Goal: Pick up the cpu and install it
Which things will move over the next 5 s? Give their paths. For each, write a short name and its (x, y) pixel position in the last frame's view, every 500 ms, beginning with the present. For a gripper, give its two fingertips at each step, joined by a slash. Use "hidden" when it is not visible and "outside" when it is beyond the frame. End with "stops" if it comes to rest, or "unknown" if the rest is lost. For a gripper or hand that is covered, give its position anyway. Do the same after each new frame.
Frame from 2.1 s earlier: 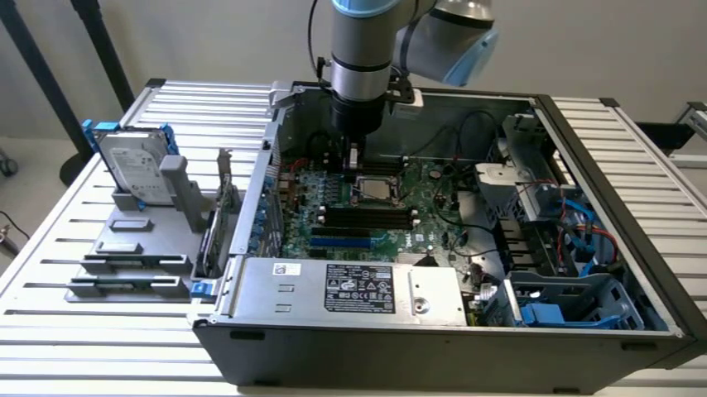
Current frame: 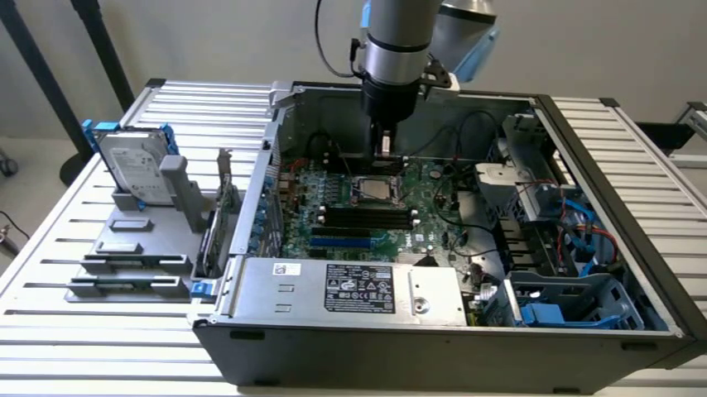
gripper: (375, 172)/(375, 172) (389, 167)/(389, 167) (404, 162)/(404, 162) (419, 161)/(418, 161) (432, 162)/(432, 161) (433, 166)/(433, 165) (432, 170)/(432, 170) (430, 173)/(430, 172) (427, 172)/(427, 172) (419, 172)/(419, 171) (412, 171)/(412, 171)

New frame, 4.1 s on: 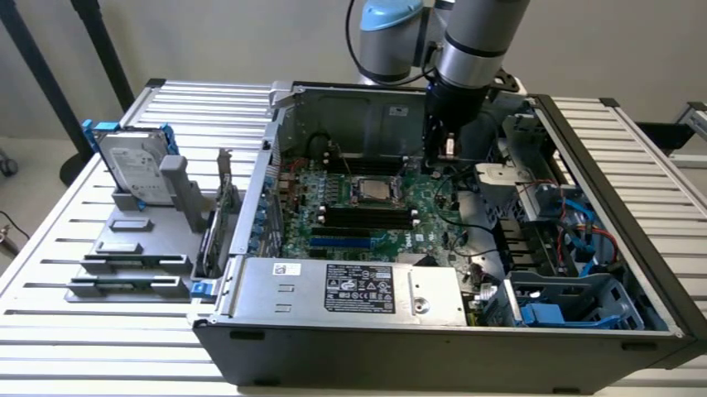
metal CPU socket locking lever: (398, 180) (397, 180) (396, 180) (393, 179) (391, 179) (389, 179) (386, 179) (383, 181) (380, 184) (377, 187) (375, 190)
gripper: (426, 172)/(426, 172) (417, 172)/(417, 171) (410, 171)/(410, 171) (403, 170)/(403, 170) (398, 170)/(398, 170) (392, 170)/(392, 170) (387, 170)/(387, 170) (379, 170)/(379, 170) (369, 172)/(368, 171) (361, 175)/(361, 174) (356, 179)/(356, 178)

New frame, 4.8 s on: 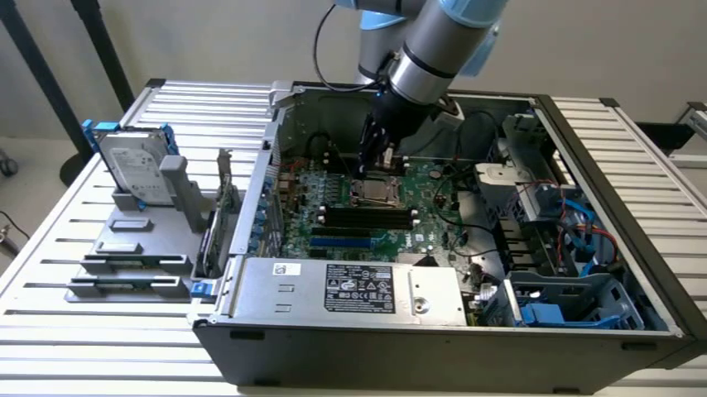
gripper: (358, 177)/(358, 177) (356, 181)/(356, 181) (355, 184)/(355, 184) (353, 188)/(353, 187) (353, 189)/(353, 189) (353, 186)/(353, 186) (351, 183)/(351, 183) (345, 179)/(345, 179) (338, 177)/(338, 176) stops

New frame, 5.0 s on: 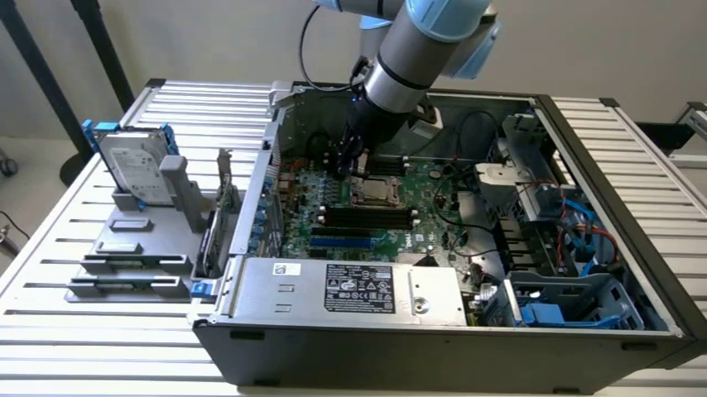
gripper: (338, 177)/(338, 176) (338, 177)/(338, 176) (338, 177)/(338, 176) (338, 176)/(338, 176) (338, 174)/(338, 174) (337, 170)/(337, 170) (332, 167)/(332, 167) (323, 166)/(323, 166) stops

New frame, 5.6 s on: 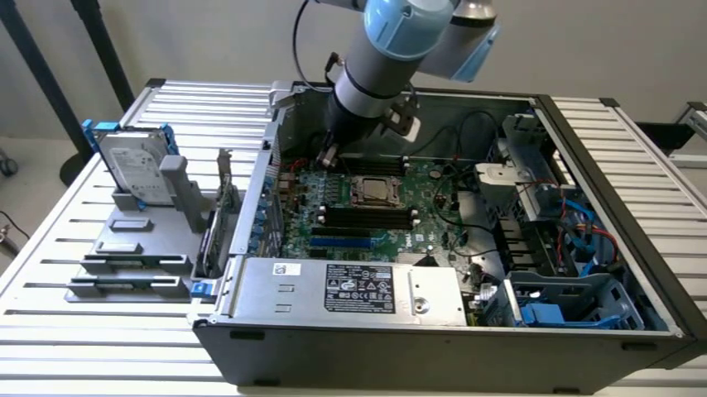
gripper: (326, 162)/(326, 162) (329, 160)/(329, 160) (328, 158)/(328, 157) (328, 156)/(328, 156) (326, 155)/(326, 155) (325, 153)/(326, 153) (328, 151)/(328, 151) (330, 149)/(330, 149) (332, 148)/(333, 148) stops

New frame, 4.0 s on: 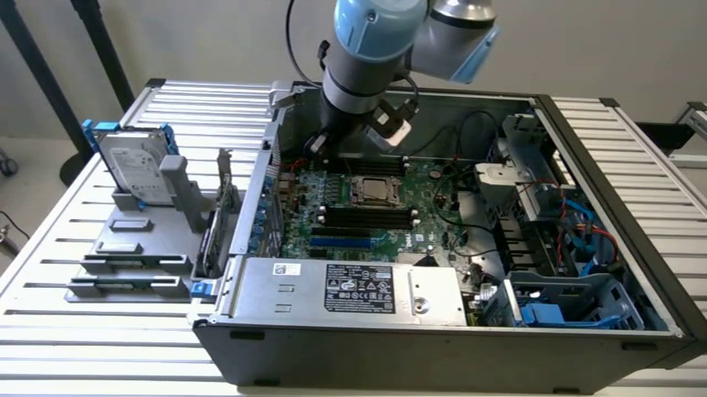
metal CPU socket locking lever: (347, 161) (350, 161) (353, 160) (357, 160) (360, 160) (363, 162) (366, 164) stops
gripper: (332, 148)/(333, 148) (335, 147)/(335, 147) (337, 147)/(337, 147) (343, 148)/(343, 147) (351, 148)/(351, 148) (354, 151)/(354, 151) (354, 155)/(354, 155) (354, 159)/(354, 159) (355, 161)/(355, 161) (355, 164)/(356, 164) (356, 167)/(356, 167)

